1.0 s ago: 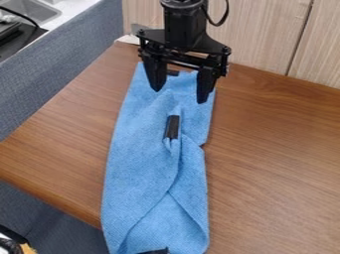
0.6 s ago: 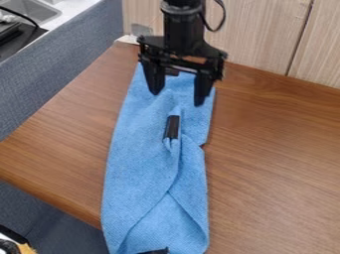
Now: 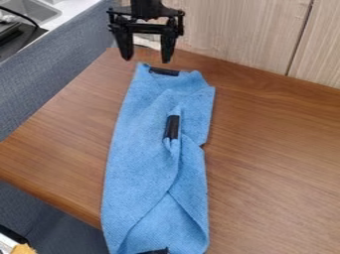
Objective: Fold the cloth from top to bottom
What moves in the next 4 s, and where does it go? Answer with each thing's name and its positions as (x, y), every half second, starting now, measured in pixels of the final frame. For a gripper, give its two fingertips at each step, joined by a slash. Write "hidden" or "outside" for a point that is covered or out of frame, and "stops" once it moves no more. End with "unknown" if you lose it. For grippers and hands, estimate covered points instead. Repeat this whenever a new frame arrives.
blue cloth: (158, 164) (158, 164) (158, 164) (158, 167) (158, 170) (157, 174) (156, 178) (153, 183) (150, 188)
black robot gripper: (127, 60)/(166, 63) (130, 64)/(164, 65) (127, 77)/(157, 78) (132, 85)/(155, 86) (138, 91)/(156, 94) (144, 97)/(156, 102) (142, 107)/(155, 114) (129, 122)/(152, 134) (115, 137)/(149, 153)

